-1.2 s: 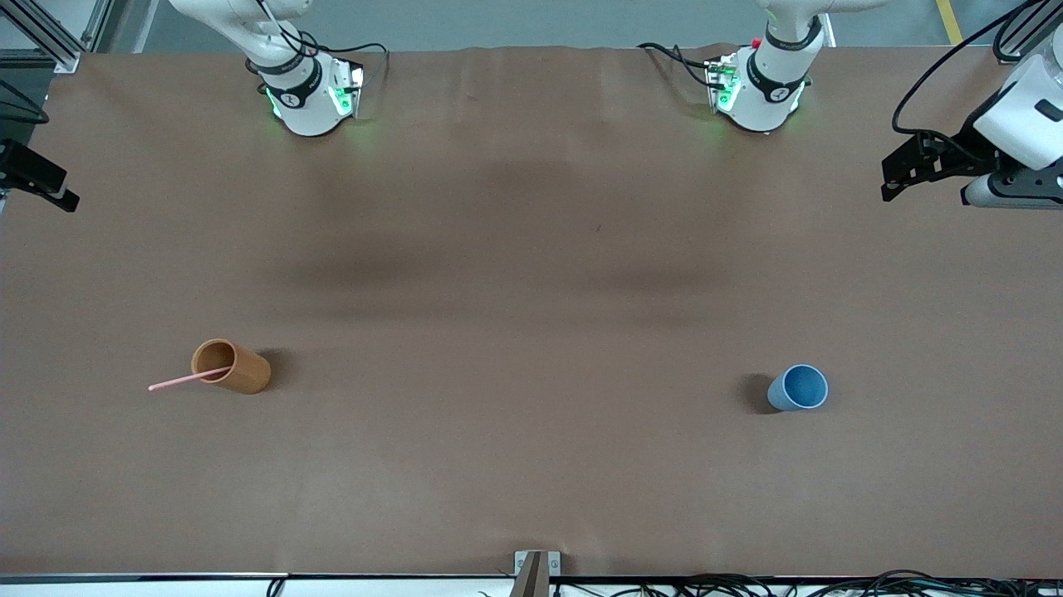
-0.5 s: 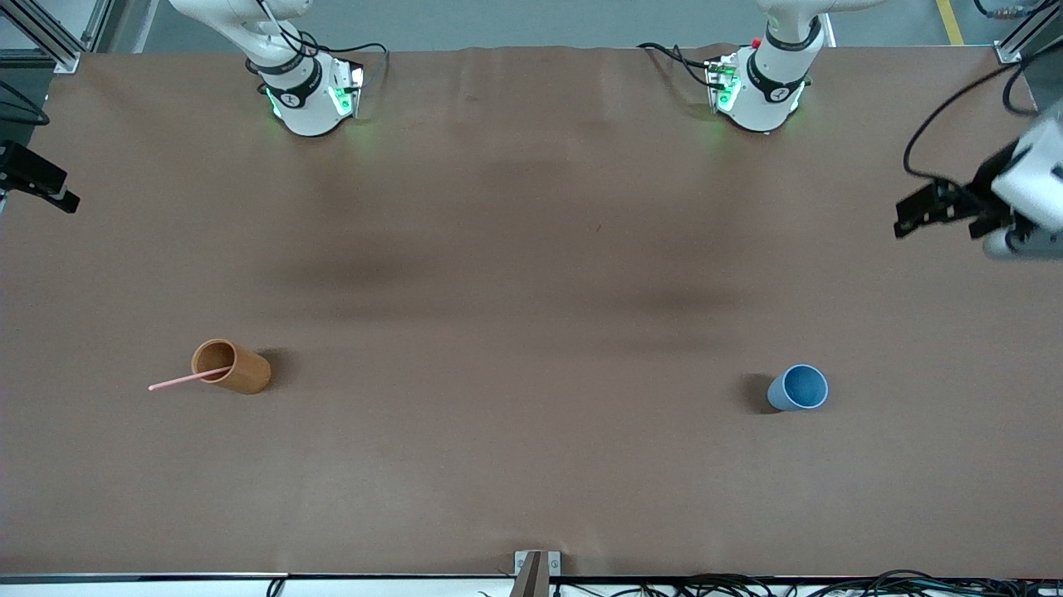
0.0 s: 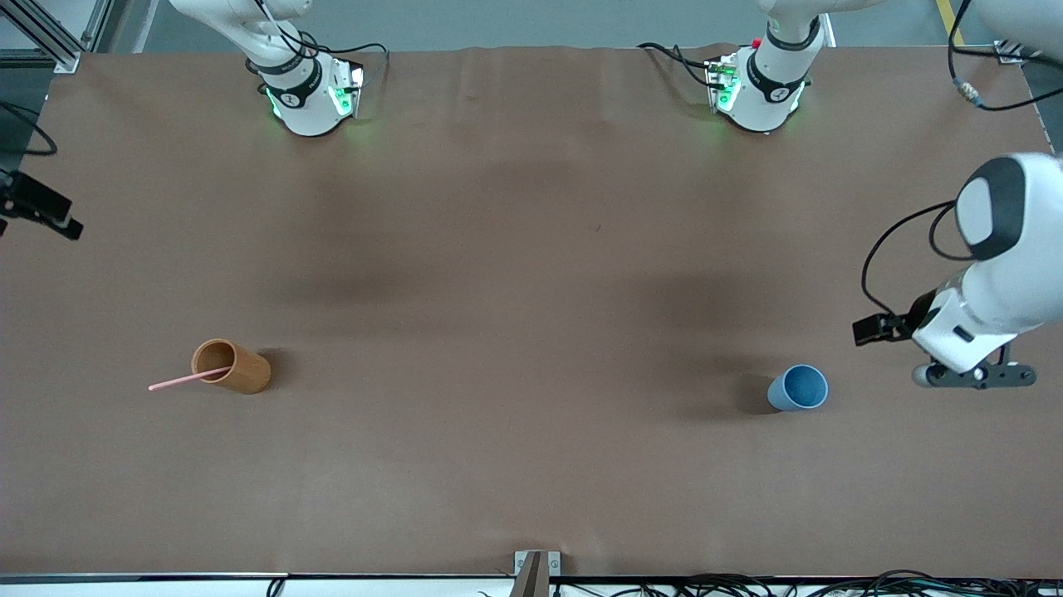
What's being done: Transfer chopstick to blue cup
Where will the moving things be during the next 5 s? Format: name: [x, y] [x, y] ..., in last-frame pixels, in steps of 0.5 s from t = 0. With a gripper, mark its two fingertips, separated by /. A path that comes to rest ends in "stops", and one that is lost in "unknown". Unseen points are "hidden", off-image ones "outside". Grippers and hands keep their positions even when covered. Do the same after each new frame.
pink chopstick: [201, 375] [201, 375] [201, 375] [201, 375] [201, 375] [201, 375] [177, 359] [161, 317] [230, 282] [338, 265] [463, 246]
blue cup: [799, 388] [799, 388] [799, 388] [801, 388] [788, 389] [689, 360] [596, 327] [544, 308] [529, 306] stops
robot's left gripper: [861, 339]/[919, 338] [834, 383]/[884, 381] [811, 387]/[850, 386] [818, 387]/[831, 387] [820, 394]/[822, 394] [711, 362]/[714, 362] [606, 317]/[609, 316] [556, 299]/[559, 298] [540, 302]/[548, 298] [565, 324]/[608, 304] [731, 306]/[789, 281]
robot's right gripper: [7, 230]/[77, 233] [28, 334]/[92, 338] [86, 384]/[137, 389] [118, 389]/[157, 394] [142, 385]/[164, 389] [157, 387]/[163, 389] [132, 384]/[137, 385] [87, 316]/[92, 316] [168, 285]/[174, 286] [286, 266]/[292, 267] [440, 225]/[446, 226]

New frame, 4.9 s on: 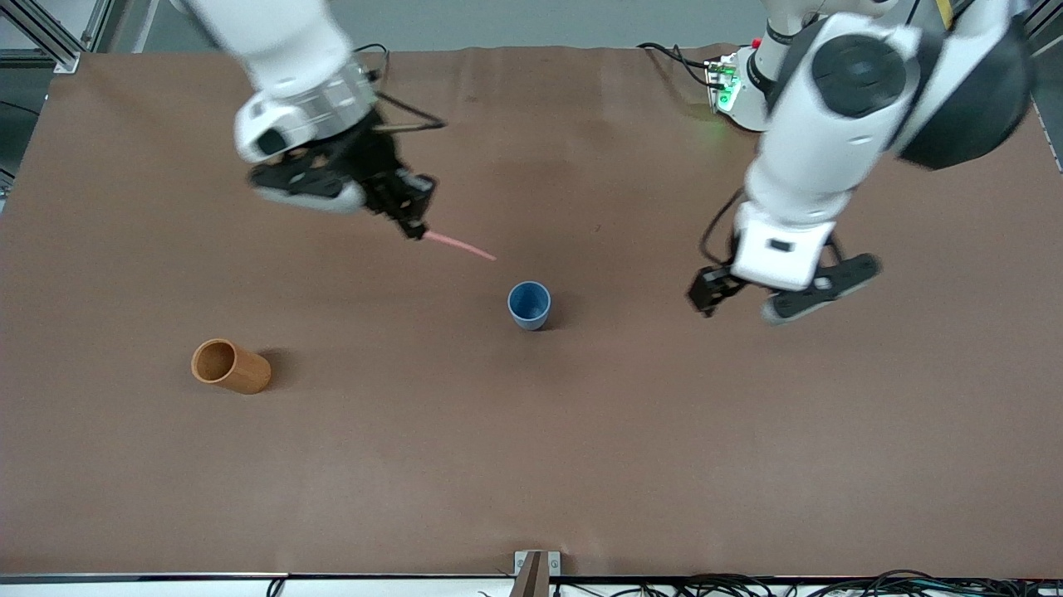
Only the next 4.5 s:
pink chopstick: [455, 244] [510, 260] [518, 291] [525, 290] [516, 300] [508, 308] stops
robot's left gripper: [708, 311]/[764, 285] [844, 256]/[912, 239] [874, 203]/[951, 198] [889, 199]/[962, 197] [879, 189]/[951, 188] stops
robot's right gripper: [419, 233]/[425, 234] [487, 240]/[492, 242] [497, 272]/[502, 273] [505, 270]/[510, 272] [500, 279]/[516, 284] [452, 291]/[504, 305] [287, 305]/[348, 318] [98, 255]/[166, 264] outside/[70, 210] outside/[64, 192]

